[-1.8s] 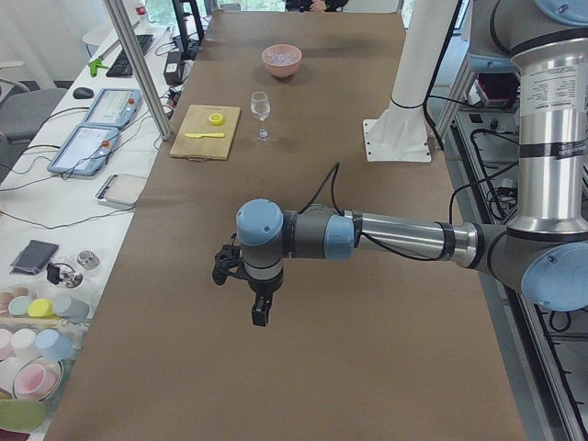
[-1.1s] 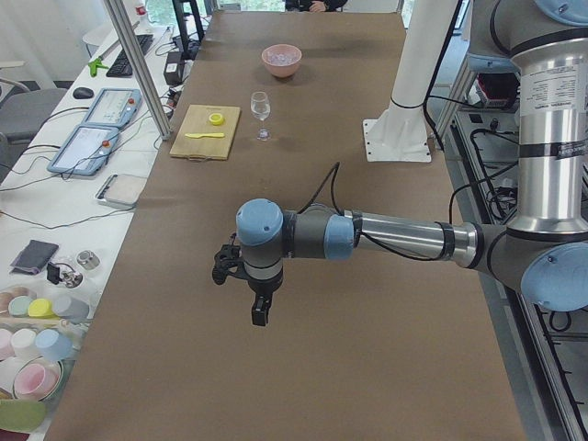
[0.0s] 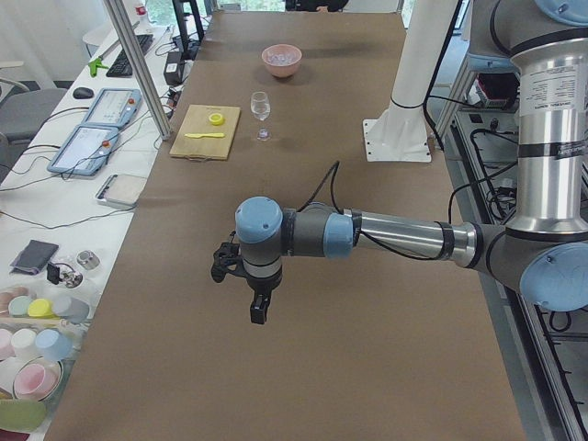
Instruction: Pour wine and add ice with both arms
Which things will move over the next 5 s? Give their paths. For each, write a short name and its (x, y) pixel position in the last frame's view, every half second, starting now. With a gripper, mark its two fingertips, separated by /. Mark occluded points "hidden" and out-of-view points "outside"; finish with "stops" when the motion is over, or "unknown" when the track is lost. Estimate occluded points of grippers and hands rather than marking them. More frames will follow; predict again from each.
robot's left gripper: (262, 319)/(271, 286) (255, 316)/(265, 284) (224, 295)/(242, 266) (207, 274)/(227, 248) (212, 229)/(227, 206) (227, 202)/(234, 181) (239, 200)/(241, 181) (247, 205)/(244, 186) (247, 212)/(241, 193) (250, 215)/(244, 196) (251, 218)/(245, 199)

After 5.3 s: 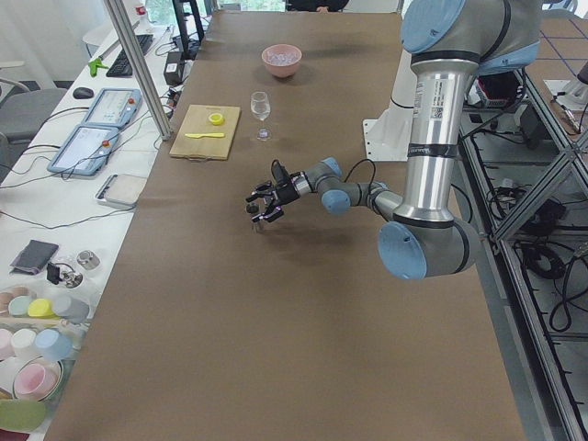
robot's left gripper: (252, 221)/(246, 203) (253, 226)/(248, 208) (252, 226)/(247, 209) (250, 229)/(246, 212) stops

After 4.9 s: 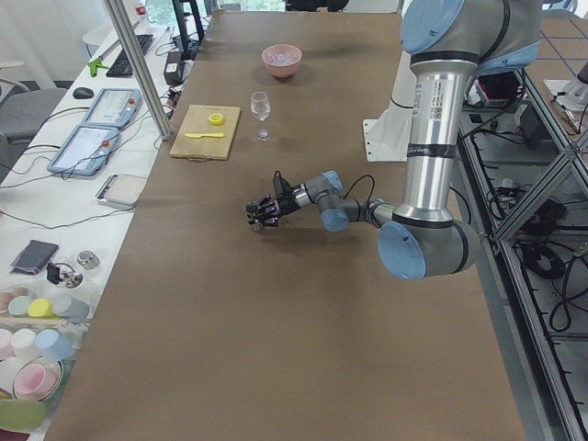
steel jigger: (254, 217) (256, 197) (265, 181) (281, 160) (290, 145) (290, 136) (289, 128) (283, 116) (277, 108) (273, 106) (272, 105)
robot's left gripper: (249, 222)/(248, 217) (251, 204)/(250, 199) (260, 186)/(261, 181) (276, 161)/(280, 158) (290, 144)/(295, 141) (292, 141)/(298, 139) (285, 129)/(291, 127) (277, 114)/(282, 111) (272, 111)/(277, 109) stops

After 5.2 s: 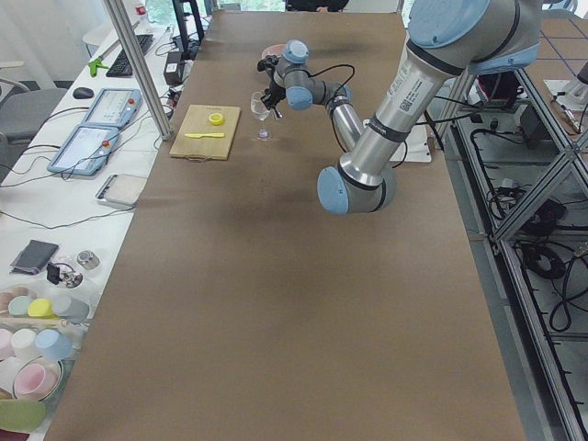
steel jigger: (272, 105) (271, 104) (269, 103) (268, 103) (267, 103) (265, 102) (264, 101) (263, 101) (262, 99) (261, 96) (259, 95)
robot's left gripper: (268, 109)/(273, 107) (268, 107)/(272, 105) (266, 108)/(271, 105) (265, 109)/(269, 107) (264, 109)/(269, 107) (263, 108)/(268, 106) (261, 108)/(266, 107) (261, 108)/(266, 107) (259, 106)/(265, 106) (258, 104)/(263, 103) (255, 104)/(260, 104)

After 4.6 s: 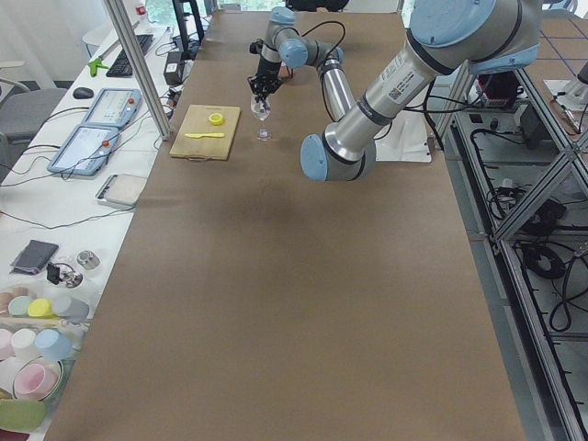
steel jigger: (261, 96) (258, 95) (256, 94) (256, 94) (256, 95) (256, 95) (256, 95) (255, 97) (248, 104) (241, 111) (234, 128)
robot's left gripper: (257, 103)/(263, 103) (253, 104)/(259, 105) (250, 103)/(255, 104) (251, 102)/(256, 103) (251, 102)/(257, 104) (250, 101)/(255, 103) (251, 100)/(256, 104) (252, 98)/(257, 102) (249, 101)/(255, 103) (237, 115)/(243, 116) (228, 132)/(235, 133)

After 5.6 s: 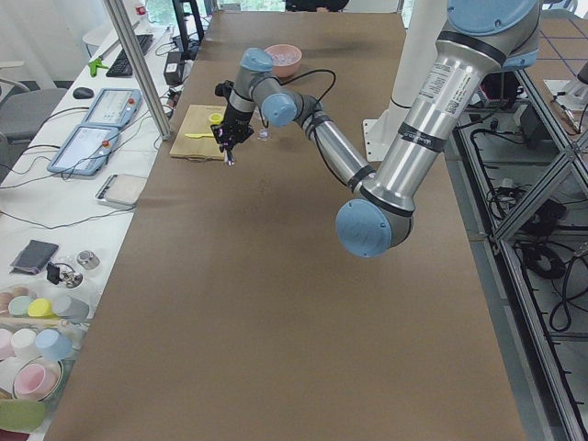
steel jigger: (227, 150) (229, 160) (231, 171) (236, 177) (235, 188) (234, 199) (237, 205) (240, 211) stops
robot's left gripper: (222, 152)/(228, 152) (223, 163)/(229, 161) (226, 177)/(229, 172) (229, 184)/(230, 178) (230, 198)/(229, 193) (227, 209)/(226, 204) (232, 215)/(231, 210) (234, 217)/(234, 212) (235, 216)/(235, 210) (238, 218)/(236, 204) (241, 220)/(239, 201)

